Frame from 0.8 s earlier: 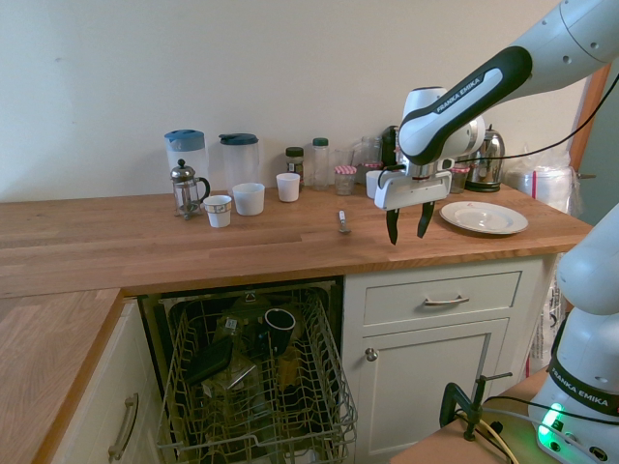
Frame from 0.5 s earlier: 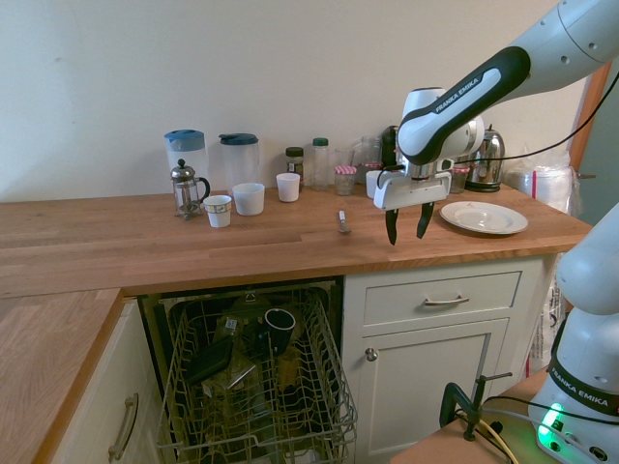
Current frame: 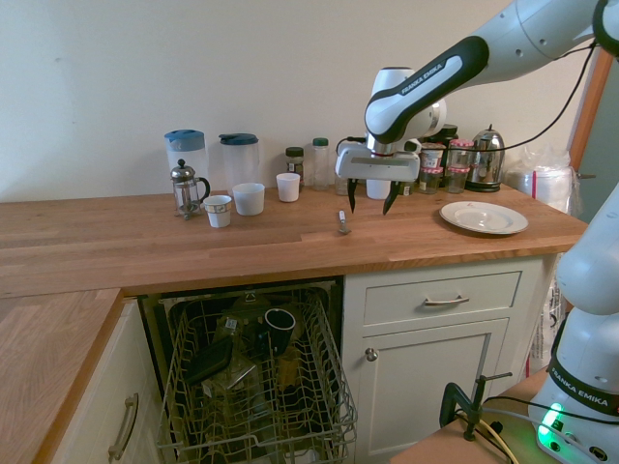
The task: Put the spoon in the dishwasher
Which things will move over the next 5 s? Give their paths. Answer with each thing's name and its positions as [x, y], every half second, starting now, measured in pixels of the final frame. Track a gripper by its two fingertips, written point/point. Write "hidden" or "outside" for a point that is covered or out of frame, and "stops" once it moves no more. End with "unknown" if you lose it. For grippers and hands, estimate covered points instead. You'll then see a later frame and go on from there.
white-handled metal spoon: [343, 222] [343, 222] [343, 222] [343, 222] [343, 222] [342, 218] [339, 211] [336, 203] [325, 226] [316, 264] [308, 308]
robot gripper: [352, 214]/[384, 215] [336, 212]/[365, 215] [331, 217]/[359, 219] [329, 221]/[356, 223] [330, 225]/[352, 226] [332, 222]/[347, 222] [333, 214]/[343, 214] [334, 206]/[338, 207] [323, 226]/[327, 226] [312, 260]/[318, 260] [304, 300]/[310, 299]

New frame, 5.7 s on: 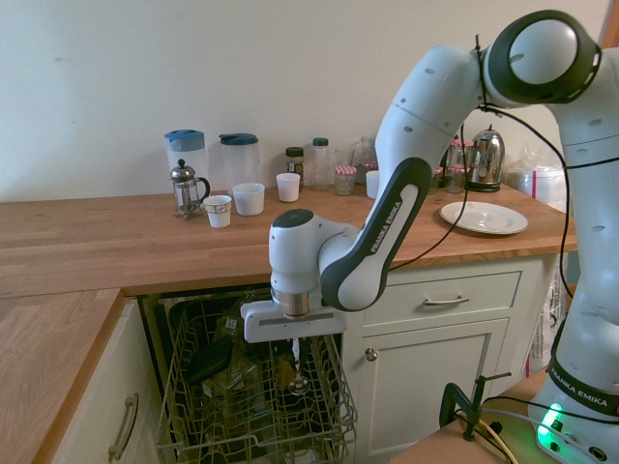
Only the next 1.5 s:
white-handled metal spoon: [298, 367] [299, 393] [299, 399] [291, 420]
robot gripper: [292, 353]/[300, 352] [292, 381]/[302, 380] [283, 385]/[311, 381] [276, 381]/[309, 376]

